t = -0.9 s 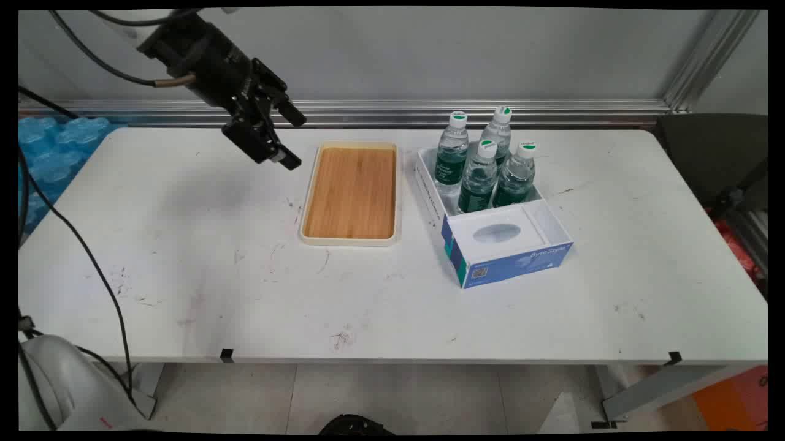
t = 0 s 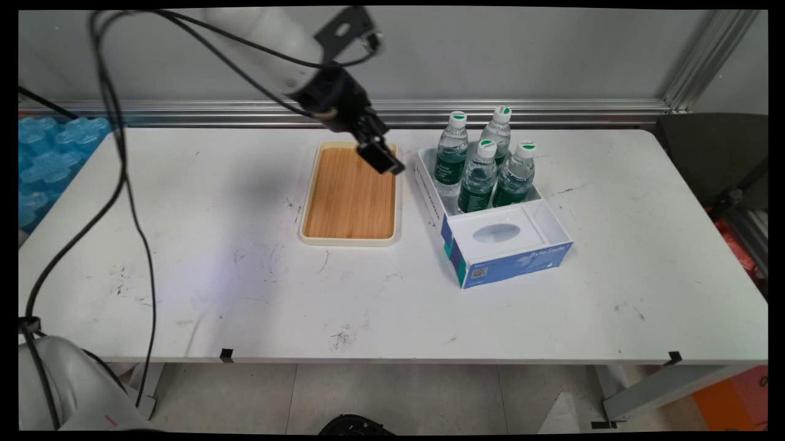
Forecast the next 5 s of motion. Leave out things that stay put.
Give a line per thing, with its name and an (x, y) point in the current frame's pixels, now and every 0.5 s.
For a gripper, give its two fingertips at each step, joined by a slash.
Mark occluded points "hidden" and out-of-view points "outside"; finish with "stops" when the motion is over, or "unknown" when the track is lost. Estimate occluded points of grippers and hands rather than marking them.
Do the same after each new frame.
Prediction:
clear water bottle with green label: (478, 183) (478, 183) (478, 183) (478, 183) (480, 183) (481, 177) (476, 150) (448, 129) (409, 143) (370, 157) (351, 173)
robot gripper: (397, 170)/(392, 152) (434, 184)/(430, 166) (460, 196)/(455, 177) (475, 201)/(469, 181) (482, 199)/(476, 181) (484, 189)/(479, 175) (481, 161)/(477, 147) (453, 141)/(452, 129) (411, 155)/(415, 141) (370, 169)/(377, 154) (349, 185)/(358, 169)

